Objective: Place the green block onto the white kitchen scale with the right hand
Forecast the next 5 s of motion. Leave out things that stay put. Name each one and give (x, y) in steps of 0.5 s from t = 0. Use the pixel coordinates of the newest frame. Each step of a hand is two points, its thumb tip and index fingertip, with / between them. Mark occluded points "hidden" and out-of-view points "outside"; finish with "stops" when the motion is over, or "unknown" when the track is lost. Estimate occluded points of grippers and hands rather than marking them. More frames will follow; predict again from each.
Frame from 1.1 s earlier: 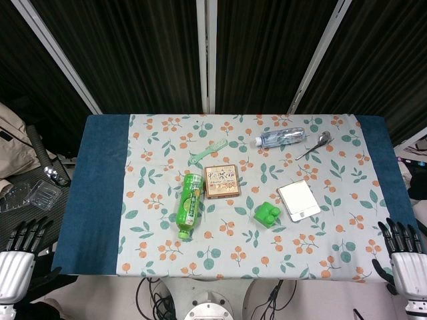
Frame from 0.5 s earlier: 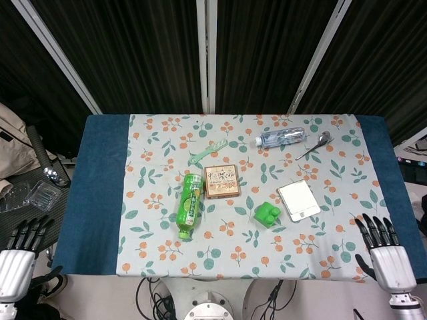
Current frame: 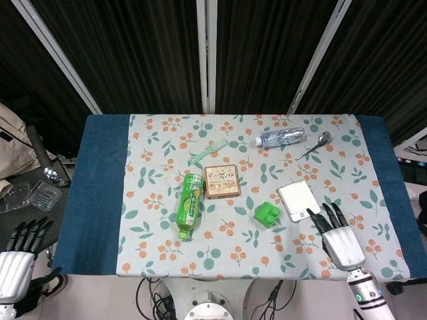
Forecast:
green toy block: (267, 215) (267, 215) (267, 215) (267, 215) (267, 215) (267, 215) (268, 211) (280, 199) (300, 193) stops
left robot hand: (61, 268)/(53, 221) (60, 267)/(52, 221) (59, 268)/(50, 222) (59, 268)/(50, 222) (58, 268)/(49, 221) (56, 268)/(46, 222) (53, 269)/(43, 223) stops
right robot hand: (324, 240)/(308, 209) (307, 235)/(291, 207) (303, 237)/(287, 209) (302, 237)/(286, 209) (297, 232)/(281, 205) (279, 222)/(264, 198) (269, 218)/(254, 194) (283, 206)/(272, 187) (301, 200)/(293, 181) (306, 201)/(295, 176) (327, 218)/(319, 182)

